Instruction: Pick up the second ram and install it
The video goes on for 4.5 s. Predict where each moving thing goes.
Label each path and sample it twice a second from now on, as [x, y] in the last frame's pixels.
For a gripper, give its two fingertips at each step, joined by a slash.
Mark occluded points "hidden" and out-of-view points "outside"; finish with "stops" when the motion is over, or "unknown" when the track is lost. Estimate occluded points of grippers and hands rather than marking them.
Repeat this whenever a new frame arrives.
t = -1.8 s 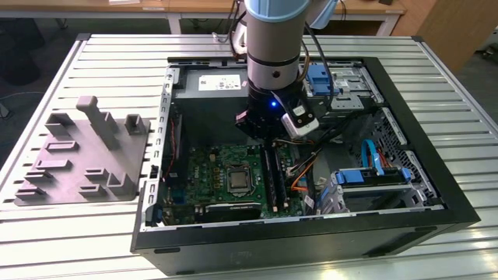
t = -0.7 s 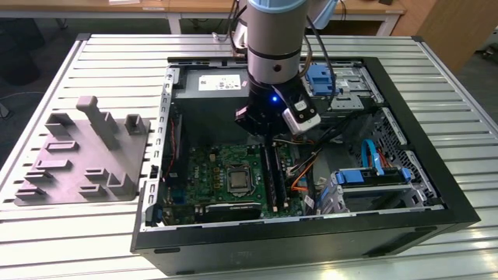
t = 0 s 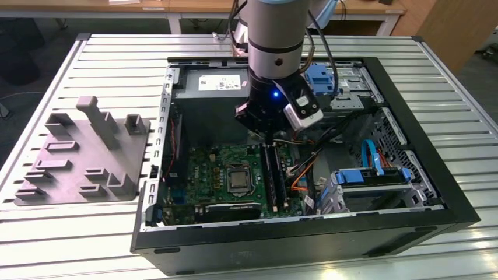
gripper: [272, 144]/[272, 144] [273, 148]/[273, 148] [273, 153]/[273, 153] [274, 158]/[274, 158] [274, 165]/[274, 165] [275, 172]/[275, 172] [276, 177]/[276, 177] [276, 183]/[276, 183] stops

